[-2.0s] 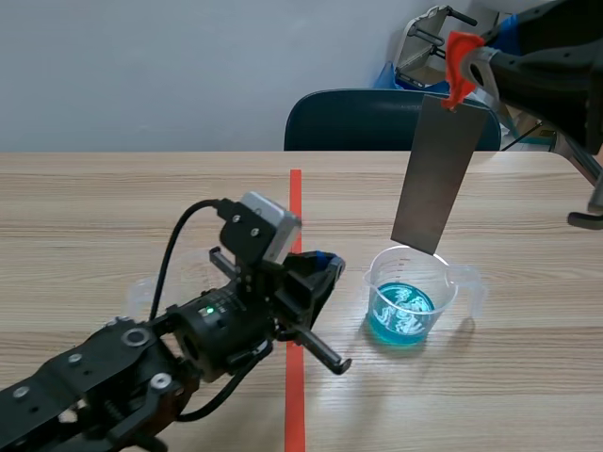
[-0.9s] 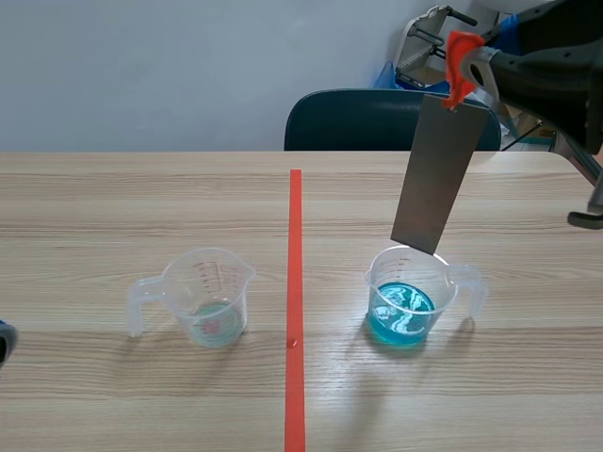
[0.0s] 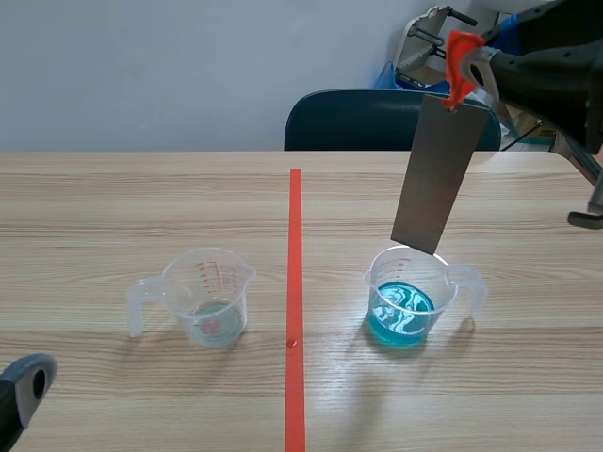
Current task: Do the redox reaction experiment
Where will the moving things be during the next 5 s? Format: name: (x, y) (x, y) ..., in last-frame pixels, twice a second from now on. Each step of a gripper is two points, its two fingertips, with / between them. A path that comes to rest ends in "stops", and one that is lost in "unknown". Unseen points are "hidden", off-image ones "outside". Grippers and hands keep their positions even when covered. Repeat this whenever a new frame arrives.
metal strip with red tape tab: (441, 156) (441, 156) (441, 156) (441, 156) (441, 156) (441, 156) (441, 156) (441, 156) (438, 156) (398, 148) (302, 141)
robot's right gripper: (476, 56)/(477, 54) (476, 56)/(477, 54) (476, 56)/(477, 54) (476, 56)/(477, 54) (476, 56)/(477, 54) (476, 56)/(477, 54) (476, 56)/(477, 54) (476, 56)/(477, 54) (476, 56)/(477, 54) (422, 44)/(423, 41) (298, 36)/(299, 34)

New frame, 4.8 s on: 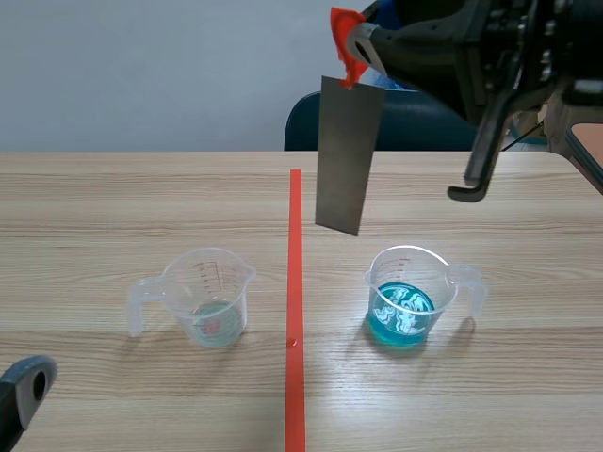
metal strip with red tape tab: (347, 137) (235, 147) (160, 161) stops
robot's right gripper: (355, 35)/(356, 33) (218, 38)/(219, 35) (122, 45)/(124, 43) (116, 43)/(118, 40) stops

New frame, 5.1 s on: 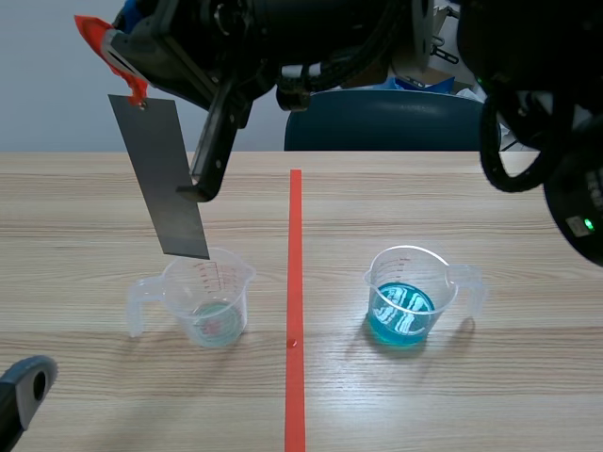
metal strip with red tape tab: (157, 158) (175, 169) (194, 214) (195, 258) (200, 270) (195, 284) (190, 298) (190, 304) (189, 311) (188, 316) (188, 316)
robot's right gripper: (117, 43)/(118, 40) (145, 74)/(147, 71) (166, 135)/(167, 133) (175, 195)/(176, 193) (174, 210)/(174, 208) (169, 216)/(169, 214) (145, 292)/(152, 195) (137, 326)/(141, 212) (137, 334)/(142, 220) stops

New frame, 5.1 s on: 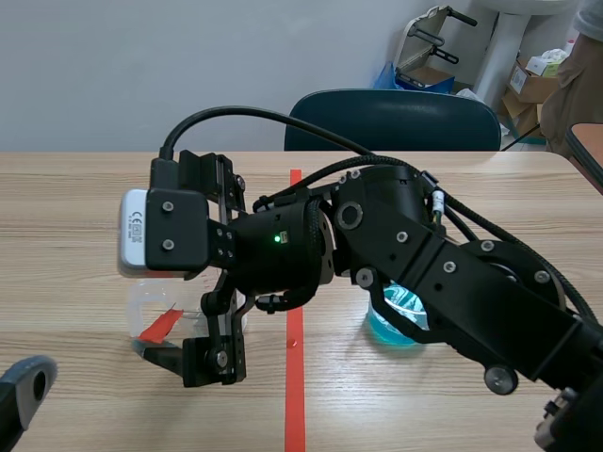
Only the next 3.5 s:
robot's left gripper: outside/(29, 357) outside/(29, 357) outside/(29, 357) outside/(29, 357) outside/(29, 357) outside/(61, 305) outside/(107, 217) (14, 121)/(122, 191)
robot's right gripper: (137, 334)/(142, 220) (137, 334)/(142, 220) (137, 334)/(142, 220) (137, 334)/(142, 220) (138, 334)/(148, 221) (209, 375)/(267, 263) (359, 298)/(460, 193) (428, 267)/(531, 178)

